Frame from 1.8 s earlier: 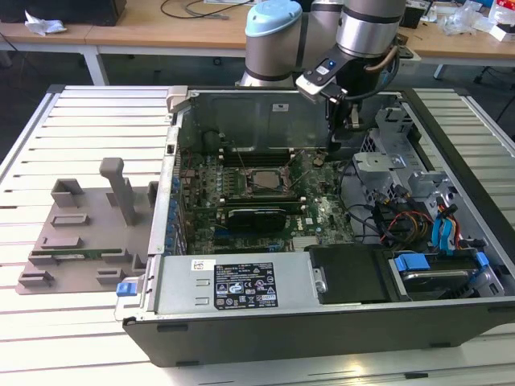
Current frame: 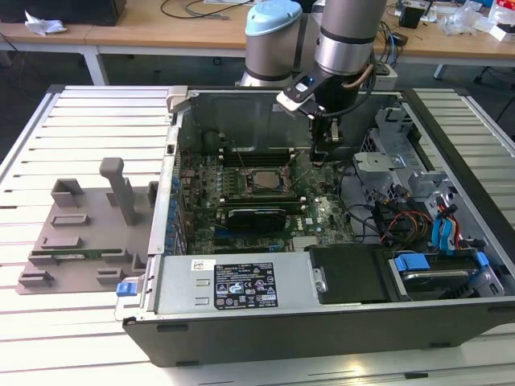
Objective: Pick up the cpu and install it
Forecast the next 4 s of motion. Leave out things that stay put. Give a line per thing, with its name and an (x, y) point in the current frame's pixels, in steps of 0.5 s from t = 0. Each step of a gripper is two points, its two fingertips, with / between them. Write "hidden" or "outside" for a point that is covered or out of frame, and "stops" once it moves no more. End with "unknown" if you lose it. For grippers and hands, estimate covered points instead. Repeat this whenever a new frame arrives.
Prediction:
metal CPU socket lever: (295, 158) (293, 158) (292, 158) (291, 158) (289, 158) (288, 158) stops
gripper: (315, 160)/(315, 160) (312, 160)/(312, 160) (311, 160)/(311, 160) (309, 160)/(309, 160) (306, 161)/(306, 161) (303, 161)/(303, 161) (299, 162)/(299, 162) (296, 163)/(296, 163) (294, 164)/(294, 164)

